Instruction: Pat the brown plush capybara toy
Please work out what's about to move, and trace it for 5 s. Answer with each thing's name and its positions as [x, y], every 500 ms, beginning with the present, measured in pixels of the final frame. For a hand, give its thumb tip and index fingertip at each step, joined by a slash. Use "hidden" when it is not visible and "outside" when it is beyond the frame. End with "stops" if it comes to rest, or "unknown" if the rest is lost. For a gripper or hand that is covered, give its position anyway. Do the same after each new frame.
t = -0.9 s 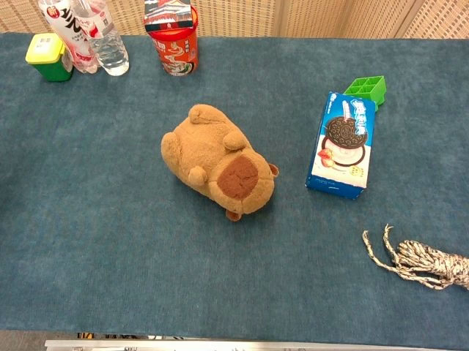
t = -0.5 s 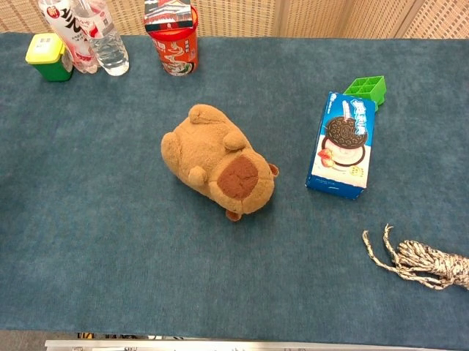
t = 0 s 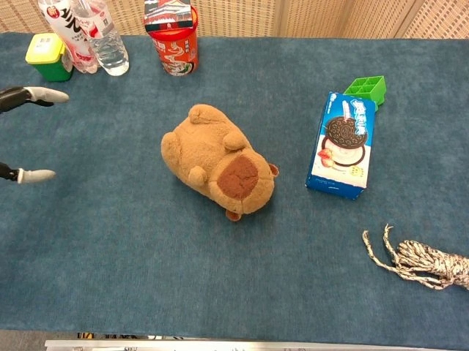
five-fingered robot hand: [54, 174]/[67, 98] [103, 154]/[147, 107] [147, 163]/[198, 112] [176, 173]/[223, 117] [185, 181]/[230, 119] [198, 191]/[241, 126] [206, 201]/[248, 136] [197, 196]/[238, 131] [205, 189]/[245, 124] [221, 199]/[258, 135] [228, 193]/[261, 131]

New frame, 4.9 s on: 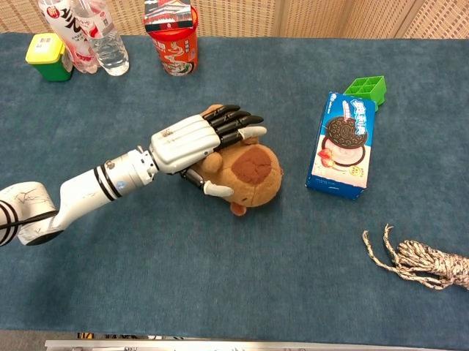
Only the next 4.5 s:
brown plush capybara toy: [227, 156] [218, 154] [224, 152] [214, 152] [220, 160] stops
five-fingered robot hand: [232, 192]/[265, 131] [211, 195]/[246, 132] [224, 185]/[255, 124] [203, 191]/[237, 126] [199, 177]/[234, 111] [204, 174]/[237, 108] [156, 153]/[174, 76] [95, 142]/[98, 57] [47, 144]/[42, 56] outside

